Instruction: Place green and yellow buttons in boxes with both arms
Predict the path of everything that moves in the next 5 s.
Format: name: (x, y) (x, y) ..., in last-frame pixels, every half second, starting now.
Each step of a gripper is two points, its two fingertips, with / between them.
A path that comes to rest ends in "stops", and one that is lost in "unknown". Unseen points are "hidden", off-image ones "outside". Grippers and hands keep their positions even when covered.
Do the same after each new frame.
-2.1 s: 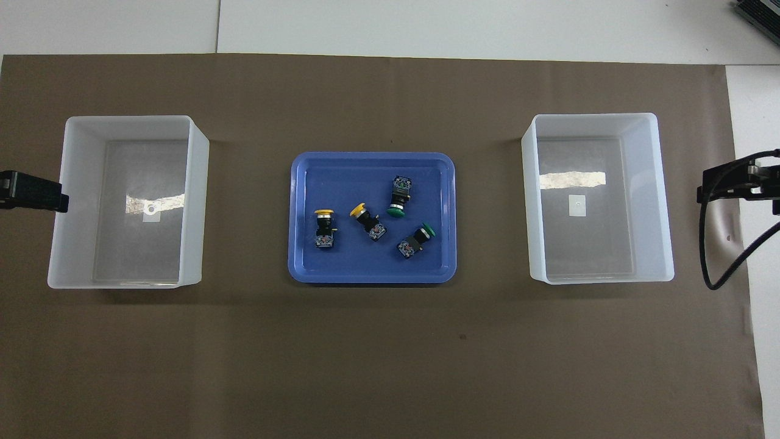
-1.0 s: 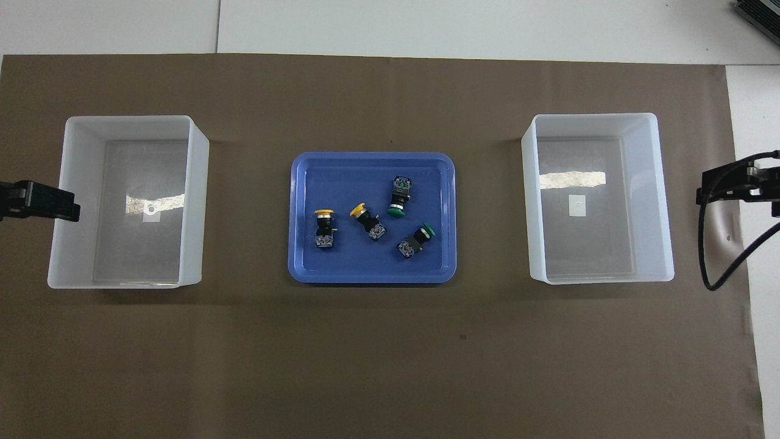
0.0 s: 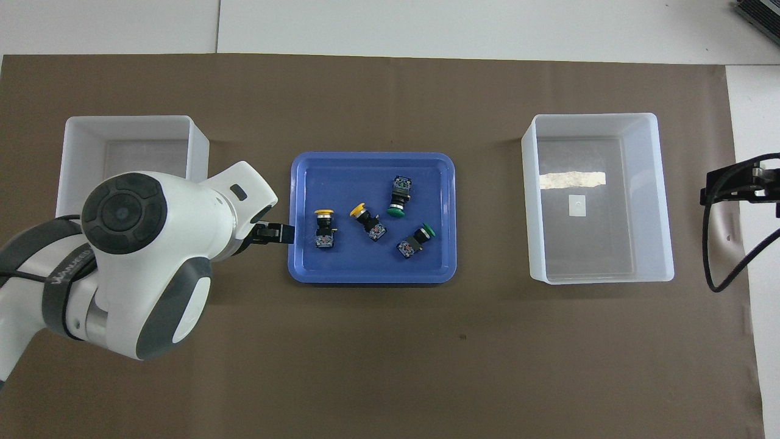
yellow push button: (324, 228) (324, 228) (324, 228) hidden hidden (321, 219) (256, 193) (179, 161) (142, 147) (149, 156) (158, 161)
robot's left gripper: (278, 233)/(226, 229) (311, 232)/(264, 229) (333, 235)/(289, 233) (339, 236)/(303, 235) (330, 237)/(312, 237) (314, 221)/(295, 223) (275, 209)/(254, 211) (192, 173)/(170, 175) (147, 152)/(125, 152) (159, 168)/(140, 168) (167, 167)/(144, 167)
robot's right gripper: (779, 208)/(707, 196) (778, 209)/(707, 197) (775, 216)/(705, 201) (767, 213)/(698, 196) (704, 210)/(644, 186) (574, 215)/(527, 185) (449, 234)/(415, 202) (430, 257)/(395, 231) (429, 264)/(394, 244) (428, 258)/(398, 241) (420, 254)/(402, 245)

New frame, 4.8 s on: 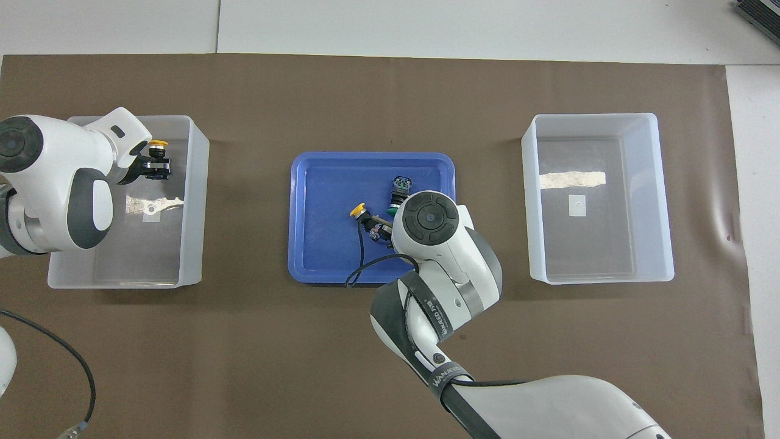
yellow push button: (368, 222) (368, 222) (368, 222) (368, 222) (368, 222) (368, 222) hidden hidden (336, 206) (256, 181) (167, 164)
green push button: hidden hidden (481, 187) (622, 176) (617, 189) (605, 196) (599, 199) hidden hidden (597, 200) (597, 200)
robot's left gripper: (165, 168)/(145, 167) (173, 163)/(131, 161) (156, 155)/(105, 153) (236, 167)/(187, 175) (325, 193)/(282, 213) (379, 210)/(343, 232) (386, 220)/(360, 236) (385, 230)/(369, 239) (343, 220)/(324, 227) (255, 190)/(234, 194) (164, 174)/(142, 176)
robot's right gripper: (426, 258)/(398, 242) (419, 251)/(403, 242) (491, 207)/(472, 196) (632, 193)/(611, 187) (618, 205)/(599, 202) (611, 210)/(589, 205) (633, 194)/(589, 185) (606, 179)/(555, 169) (522, 181)/(473, 169) (434, 188)/(390, 178) (424, 185)/(382, 178)

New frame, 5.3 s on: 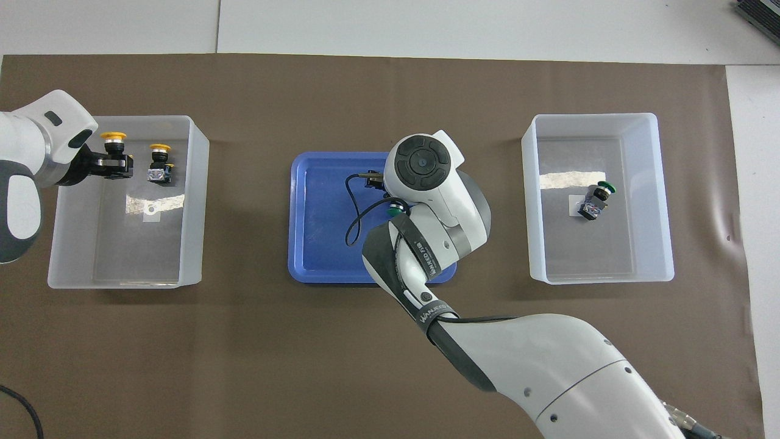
yellow push button: (115, 154) (114, 160) (128, 163) stops
green push button: (400, 196) (400, 196) (413, 188) (530, 165) (577, 184) (571, 198) stops
robot's left gripper: (127, 169)/(104, 169) (123, 173)/(102, 173) (137, 176)/(117, 175) (139, 171)/(118, 170) (146, 166)/(100, 164) (140, 162)/(88, 157) (133, 172)/(74, 162) (98, 186)/(31, 176) (88, 180)/(21, 171) (85, 190)/(17, 182) (83, 206)/(15, 198)
robot's right gripper: (424, 189)/(383, 184) (411, 193)/(391, 190) (423, 183)/(404, 180) (550, 158)/(527, 155) (589, 178)/(570, 178) (595, 189)/(559, 187) (615, 179)/(568, 173) (680, 200)/(623, 189) (758, 214)/(695, 204) outside/(715, 195) (771, 208)/(699, 201)

